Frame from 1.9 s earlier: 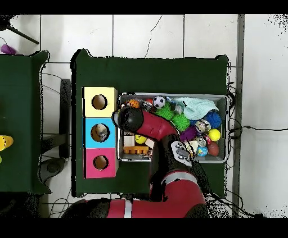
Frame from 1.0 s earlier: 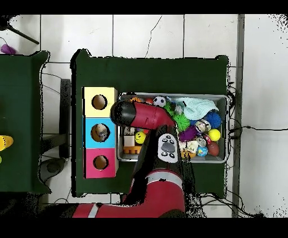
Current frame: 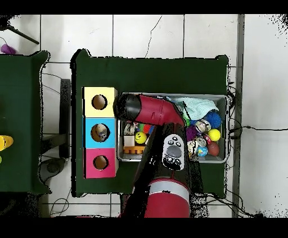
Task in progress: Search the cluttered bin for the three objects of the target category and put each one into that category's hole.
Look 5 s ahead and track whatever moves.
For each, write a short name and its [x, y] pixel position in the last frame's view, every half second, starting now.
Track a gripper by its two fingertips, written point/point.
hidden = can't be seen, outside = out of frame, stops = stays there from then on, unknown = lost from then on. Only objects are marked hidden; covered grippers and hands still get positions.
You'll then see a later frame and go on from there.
gripper: [136, 104]/[140, 112] [138, 102]/[141, 111] [140, 98]/[144, 107] [140, 98]/[144, 107] [140, 100]/[144, 109] [140, 101]/[144, 109] [142, 99]/[145, 107] [144, 94]/[147, 102] [143, 92]/[146, 99] [135, 91]/[138, 99] [132, 90]/[135, 98]

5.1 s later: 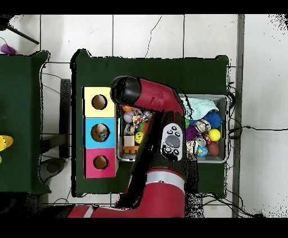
gripper: [136, 88]/[139, 97] [154, 88]/[156, 97] [155, 89]/[158, 98] [147, 95]/[149, 103] [143, 98]/[146, 106] [146, 96]/[148, 104] [147, 94]/[149, 103] [146, 94]/[148, 102] [140, 96]/[141, 104] [135, 100]/[137, 109] [139, 100]/[141, 109]

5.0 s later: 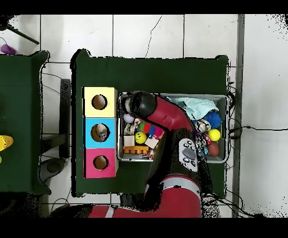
gripper: [138, 100]/[139, 108] [145, 101]/[146, 110] [144, 99]/[145, 107] [141, 97]/[142, 106] [138, 98]/[139, 106] [135, 98]/[136, 106] [135, 98]/[136, 106] [135, 98]/[136, 106] [135, 98]/[137, 106] [138, 98]/[139, 107] [141, 106]/[142, 114]

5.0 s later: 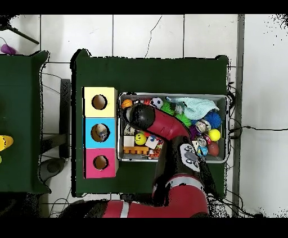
small orange basketball: [127, 105] [127, 103] [128, 101] [127, 101] [127, 101] [128, 101] [139, 102] stops
gripper: [141, 106]/[142, 114] [142, 102]/[143, 110] [142, 102]/[144, 110] [142, 102]/[143, 110] [138, 103]/[140, 111] [138, 106]/[139, 111] [137, 113]/[137, 113] [137, 113]/[137, 113] [137, 112]/[137, 113] [136, 110]/[138, 118] [136, 110]/[138, 118]

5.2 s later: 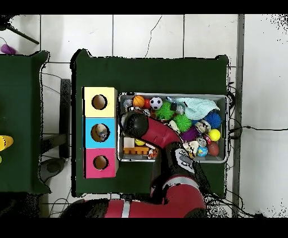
small orange basketball: [139, 101] [138, 102] [138, 102] [138, 102] [138, 101] [138, 101] [139, 102] [141, 102] [145, 103] stops
small soccer ball: [156, 103] [156, 103] [156, 103] [156, 103] [156, 102] [156, 102] [157, 102] [159, 102] stops
small red ball: [147, 104] [147, 104] [147, 104] [147, 104] [147, 104] [147, 104] [147, 104] [149, 103] stops
gripper: [136, 110]/[137, 118] [134, 111]/[135, 119] [122, 114]/[124, 122] [120, 105]/[122, 114] [120, 105]/[122, 113] [121, 105]/[123, 113] [129, 105]/[131, 113] [142, 105]/[143, 114] [142, 106]/[143, 114] [141, 105]/[142, 114] [138, 104]/[140, 112]

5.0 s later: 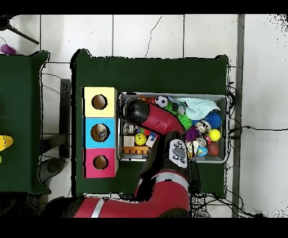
gripper: [139, 105]/[141, 113] [134, 102]/[136, 110] [134, 102]/[136, 110] [135, 104]/[136, 111] [130, 109]/[130, 109] [129, 109]/[129, 109] [125, 110]/[125, 111] [124, 107]/[125, 115] [123, 106]/[125, 114] [127, 99]/[128, 108] [152, 93]/[153, 101]

